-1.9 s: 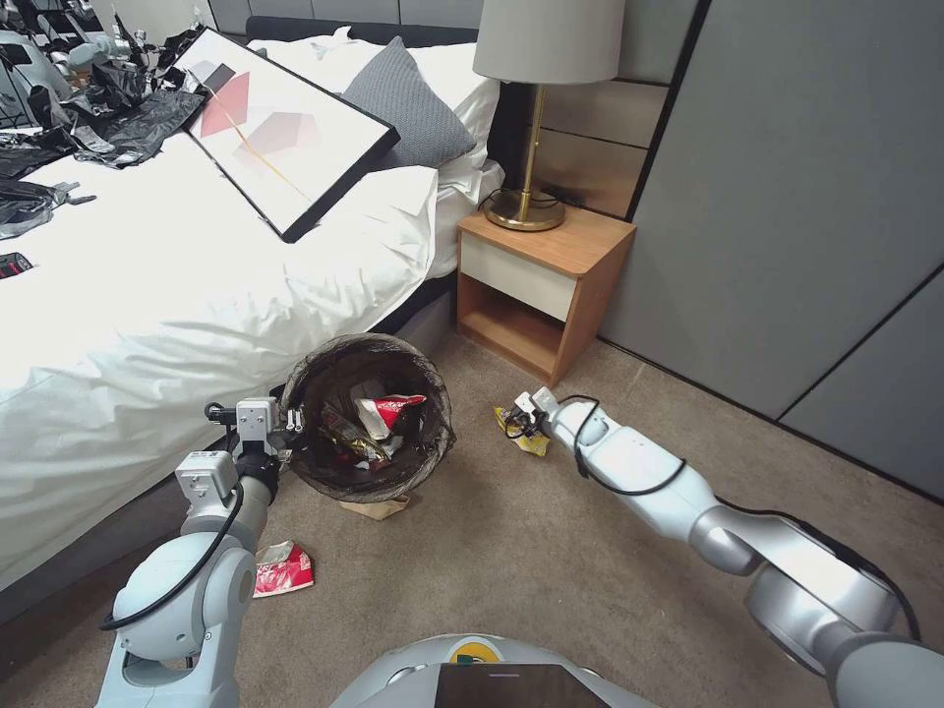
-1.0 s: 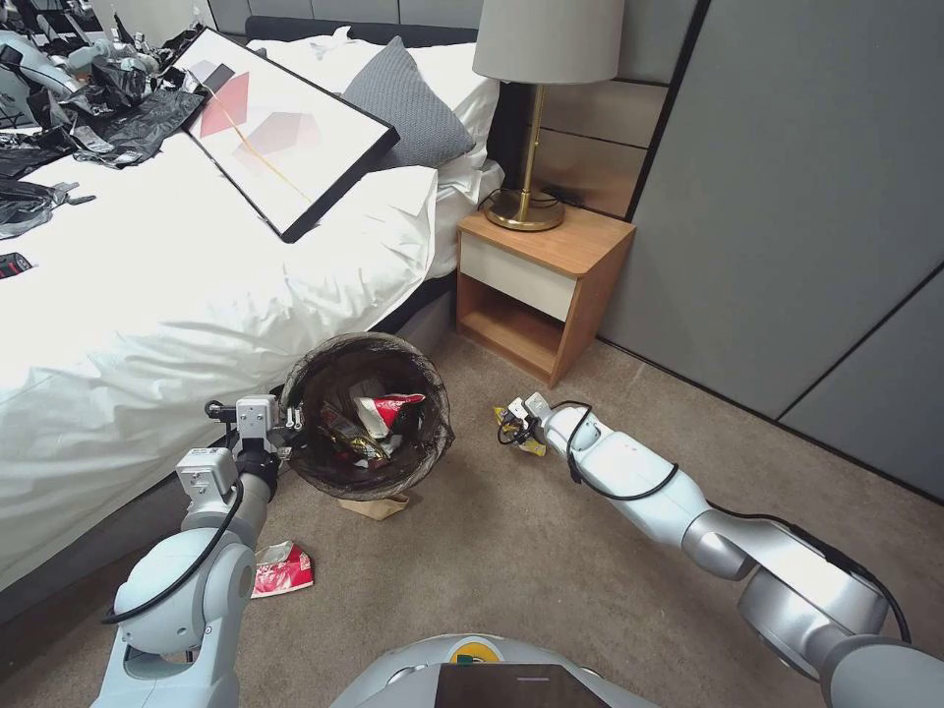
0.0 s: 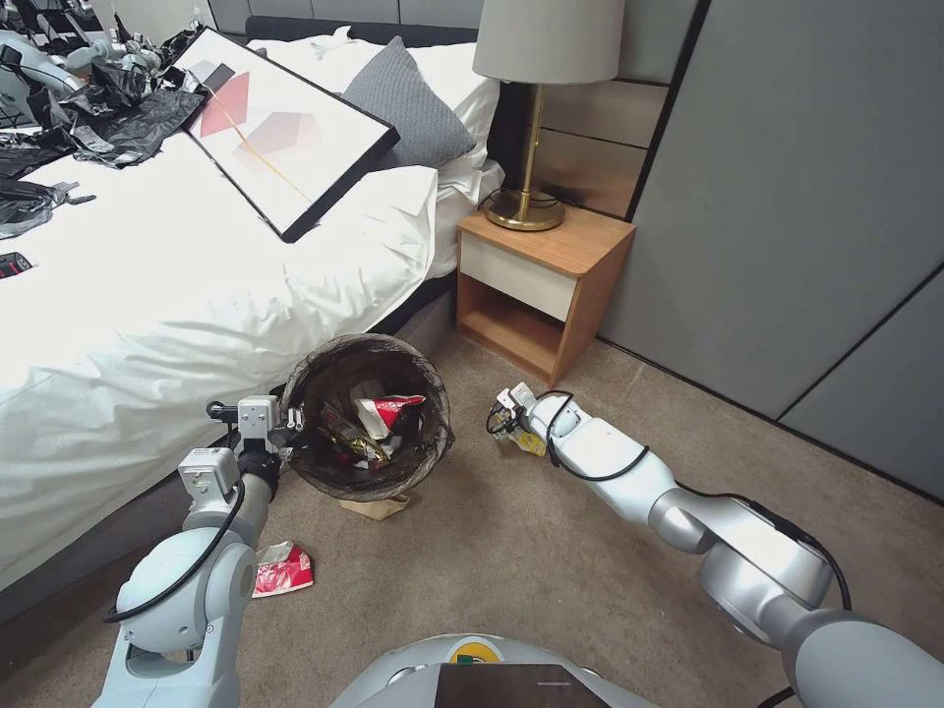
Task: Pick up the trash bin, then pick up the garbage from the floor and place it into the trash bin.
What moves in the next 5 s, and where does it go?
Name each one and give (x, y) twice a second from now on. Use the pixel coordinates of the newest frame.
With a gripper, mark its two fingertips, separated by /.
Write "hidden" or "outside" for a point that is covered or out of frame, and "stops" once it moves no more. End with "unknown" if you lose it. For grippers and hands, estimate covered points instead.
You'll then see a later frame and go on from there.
yellow snack wrapper: (522, 431) (522, 431) (522, 430) (521, 430) (521, 428) (523, 423) (524, 418) (517, 396) (495, 352) (461, 313) (375, 301)
robot's right gripper: (518, 399)/(490, 424) (524, 400)/(496, 424) (526, 405)/(499, 430) (525, 408)/(502, 429) (514, 416)/(506, 423) (512, 419)/(512, 419) (510, 415)/(510, 416) (525, 387)/(525, 387) (512, 333)/(511, 333) (451, 278)/(451, 278) (361, 278)/(361, 278)

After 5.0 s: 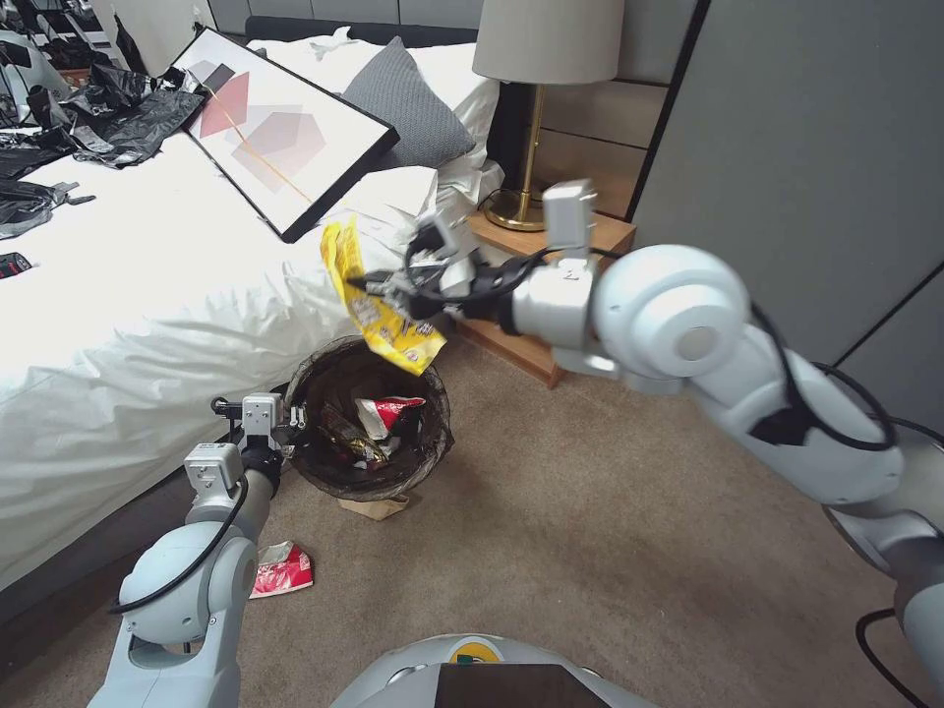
mesh trash bin with black liner: (369, 419) (364, 413) (364, 413) (363, 413) (361, 412) (359, 412) (355, 412) stops
yellow snack wrapper: (375, 301) (376, 363) (353, 382) (332, 400) (330, 400) (329, 400) (327, 399) (322, 397) stops
brown paper bag: (373, 497) (373, 497) (373, 497) (373, 497) (373, 497) (373, 497) (373, 497) (373, 497) (375, 497) (384, 494) (393, 492)
robot's left gripper: (305, 384)/(305, 384) (300, 379)/(300, 379) (302, 380)/(303, 380) (299, 380)/(299, 380) (294, 379)/(295, 379) (294, 379)/(294, 379) (289, 379)/(289, 379) (287, 377)/(287, 377) (281, 377)/(281, 377) stops
robot's right gripper: (361, 278)/(361, 278) (354, 344)/(354, 344) (329, 380)/(329, 381) (319, 393)/(314, 397) (363, 366)/(332, 388) (420, 271)/(363, 301) (542, 246)/(483, 266) (628, 295)/(568, 302) (651, 364)/(590, 359) (644, 364)/(584, 361) (640, 366)/(580, 363)

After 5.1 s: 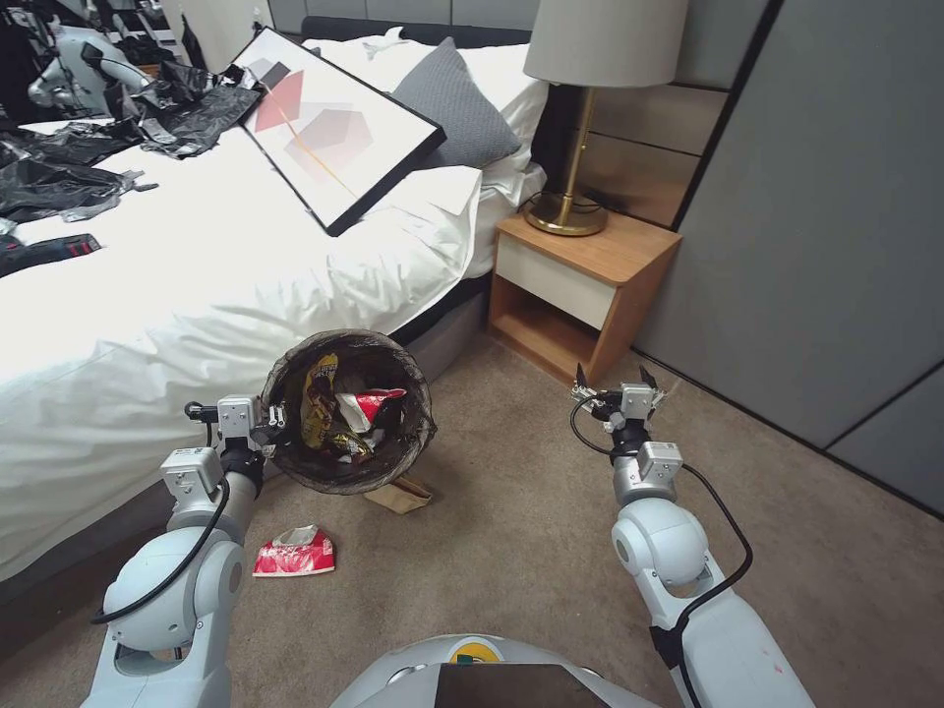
mesh trash bin with black liner: (348, 412) (347, 412) (345, 412) (345, 412) (345, 412) (345, 412) (344, 414) (343, 416) (345, 423) (351, 455) (351, 467)
yellow snack wrapper: (319, 401) (318, 401) (317, 401) (318, 401) (318, 401) (319, 401) (319, 402) (316, 402) (317, 410) (320, 445) (321, 458)
brown paper bag: (395, 491) (413, 486) (431, 480) (449, 478) (467, 477) (486, 477) (500, 478) stops
robot's left gripper: (281, 382)/(281, 382) (280, 382)/(281, 382) (279, 382)/(279, 382) (278, 382)/(279, 382) (278, 382)/(278, 382) (279, 383)/(279, 383) (281, 380)/(281, 380) (277, 383)/(277, 383) (274, 388)/(274, 388) (282, 425)/(283, 425) (281, 434)/(282, 434)
robot's right gripper: (641, 366)/(581, 363) (637, 370)/(578, 367) (633, 372)/(574, 369) (634, 374)/(575, 372) (632, 376)/(574, 375) (633, 378)/(575, 376) (623, 379)/(565, 379) (547, 372)/(500, 388) (508, 391)/(467, 407) (508, 404)/(469, 421) (508, 421)/(470, 437)

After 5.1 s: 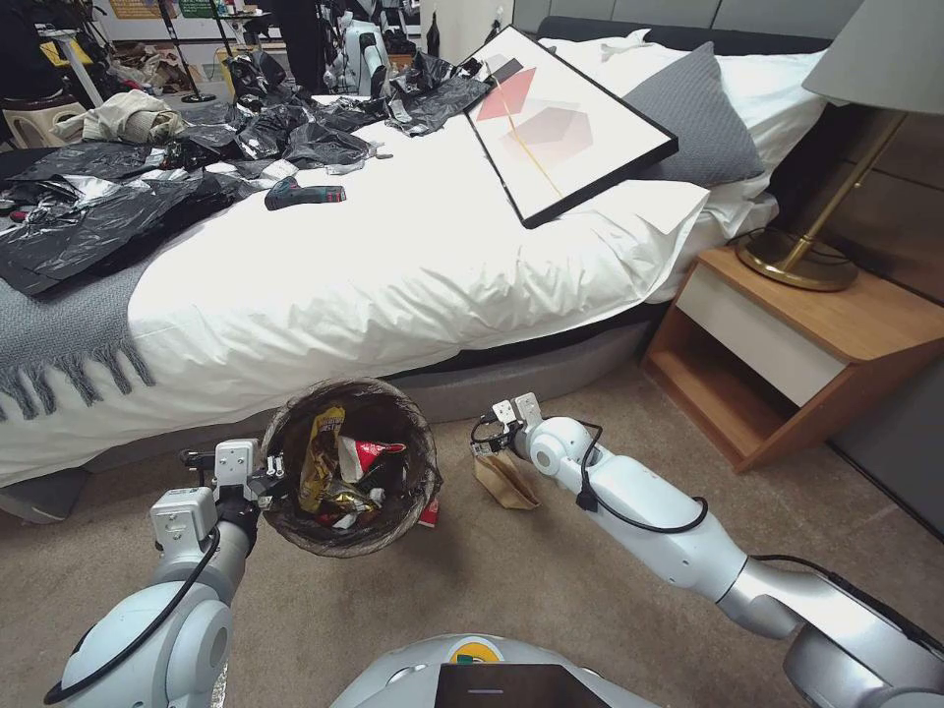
mesh trash bin with black liner: (351, 468) (354, 466) (354, 462) (352, 455) (351, 453) (349, 453) (348, 452) (346, 450) stops
yellow snack wrapper: (322, 459) (327, 457) (329, 451) (326, 443) (324, 441) (323, 442) (321, 441) stops
brown paper bag: (503, 478) (503, 478) (503, 478) (503, 478) (503, 478) (505, 480) (507, 474) (508, 447) (492, 395) (458, 329) (426, 285)
robot's left gripper: (281, 435)/(281, 435) (287, 433)/(287, 433) (287, 428)/(288, 428) (283, 421)/(284, 421) (282, 421)/(282, 421) (280, 421)/(281, 421) (280, 420)/(280, 420) (277, 416)/(277, 416) stops
robot's right gripper: (508, 423)/(470, 439) (506, 444)/(469, 459) (498, 450)/(461, 466) (513, 455)/(477, 469) (504, 461)/(484, 468) (497, 464)/(496, 464) (499, 461)/(499, 461) (510, 436)/(510, 436) (498, 378)/(498, 378) (481, 288)/(481, 288) (420, 261)/(420, 261)

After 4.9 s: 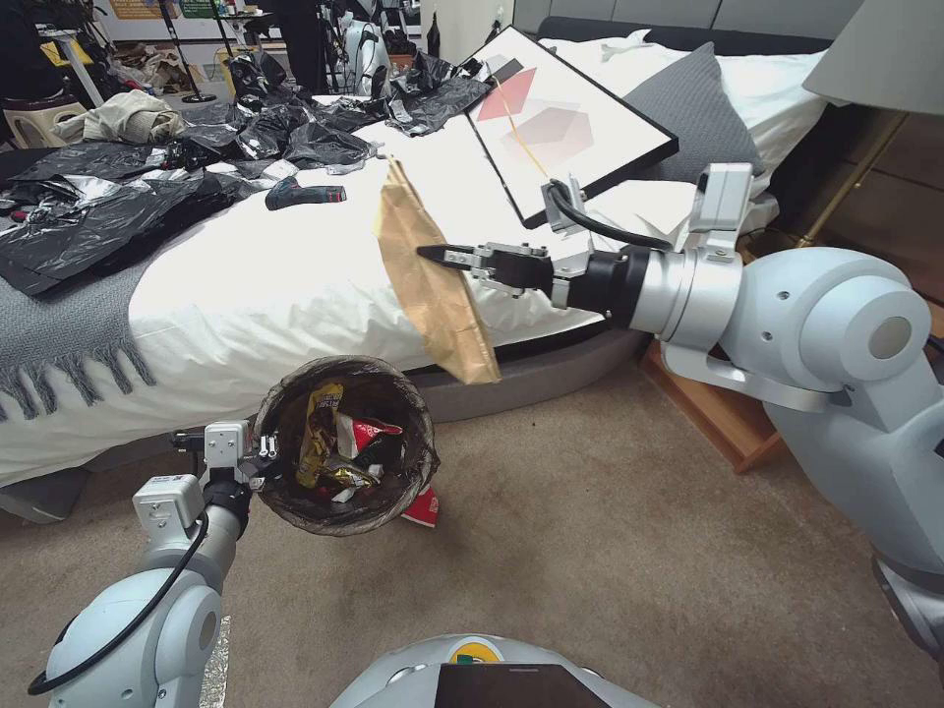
mesh trash bin with black liner: (345, 445) (345, 443) (345, 441) (345, 438) (345, 435) (344, 434) (342, 434) (338, 432) (333, 430) (328, 427) (325, 425)
yellow snack wrapper: (319, 435) (318, 433) (318, 431) (317, 429) (317, 426) (317, 425) (317, 423) (313, 420) (309, 418) stops
brown paper bag: (431, 276) (408, 322) (384, 368) (361, 414) (344, 435) (346, 454) (348, 472) (345, 469) (342, 467) stops
robot's left gripper: (276, 413)/(276, 413) (277, 411)/(277, 411) (274, 409)/(274, 409) (274, 408)/(274, 408) (275, 407)/(276, 407) (273, 401)/(274, 401) (272, 402)/(273, 402) (267, 402)/(267, 402) (249, 405)/(250, 405) stops
robot's right gripper: (434, 255)/(434, 255) (392, 313)/(392, 313) (373, 363)/(373, 363) (347, 397)/(347, 397) (329, 409)/(324, 411) (362, 381)/(326, 395) (409, 313)/(351, 342) (529, 278)/(478, 289) (522, 352)/(475, 360) (539, 411)/(492, 418) (598, 375)/(542, 383)

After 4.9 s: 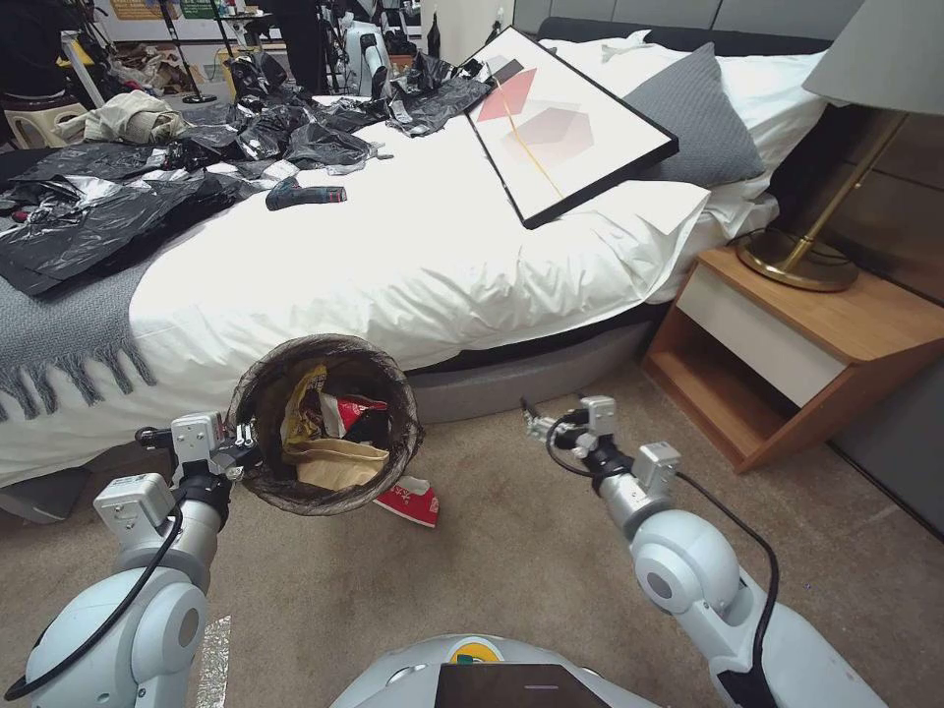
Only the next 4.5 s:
robot's right gripper: (578, 389)/(526, 396) (701, 368)/(629, 364) (689, 376)/(619, 374) (674, 378)/(606, 377) (670, 377)/(603, 378) (664, 379)/(598, 380) (662, 381)/(596, 383) (658, 384)/(593, 386) (649, 384)/(584, 389) (569, 377)/(519, 395)

